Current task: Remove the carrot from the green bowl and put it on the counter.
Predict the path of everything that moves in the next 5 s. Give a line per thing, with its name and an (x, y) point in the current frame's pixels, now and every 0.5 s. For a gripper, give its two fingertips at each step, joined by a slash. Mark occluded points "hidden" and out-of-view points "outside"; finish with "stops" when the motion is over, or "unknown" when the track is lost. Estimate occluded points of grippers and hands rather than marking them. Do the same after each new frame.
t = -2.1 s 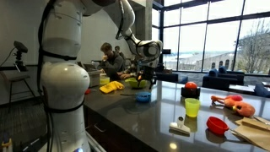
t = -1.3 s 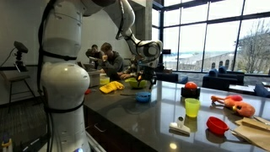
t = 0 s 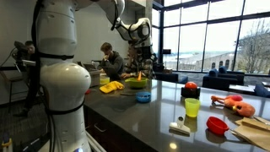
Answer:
gripper: (141, 67)/(152, 66) (157, 68)/(169, 68) (148, 68)/(157, 72) (131, 66)/(139, 69) (124, 68)/(131, 69) (130, 65)/(137, 64) (134, 66)/(142, 64) (133, 70)/(141, 68) (133, 74)/(141, 73) (132, 77)/(140, 76) (134, 78)/(141, 77)

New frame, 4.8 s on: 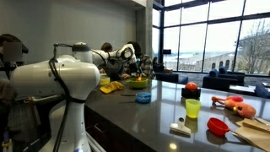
orange toy carrot: (140, 78) (140, 78) (140, 78) (139, 78) (139, 78) (139, 78) (139, 78) (139, 78) (138, 75) (137, 66) (141, 63)
gripper: (132, 78)/(140, 77) (136, 79)/(144, 78) (133, 79)/(141, 78) (132, 79)/(140, 78) (133, 79)/(140, 78) (134, 77)/(141, 76) (136, 77)/(141, 77) (138, 77)/(140, 77) (137, 74)/(140, 73) (135, 64)/(138, 64) (141, 54)/(143, 54)

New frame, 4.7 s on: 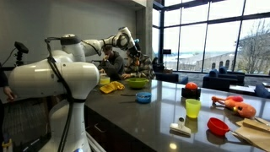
orange toy carrot: (137, 62) (143, 63) (149, 64) (148, 68) (142, 74) (140, 80) (143, 84) (146, 86) (149, 88) stops
gripper: (137, 61)/(139, 60) (143, 53)/(145, 53) (151, 60)/(153, 60) (152, 66)/(154, 66) (143, 70)/(146, 71) (141, 78)/(143, 79) (145, 81)/(147, 81) (147, 79)/(150, 79) (147, 78)/(153, 78) (143, 75)/(151, 75) (133, 59)/(141, 60)

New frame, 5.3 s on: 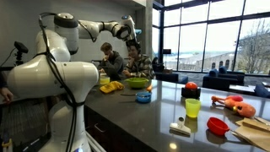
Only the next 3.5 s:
gripper: (131, 49)/(139, 51) (130, 44)/(137, 46) (129, 49)/(136, 50) (134, 50)/(141, 52) (148, 40)/(155, 45) (151, 42)/(156, 49) (151, 44)/(153, 53) (150, 44)/(149, 53)

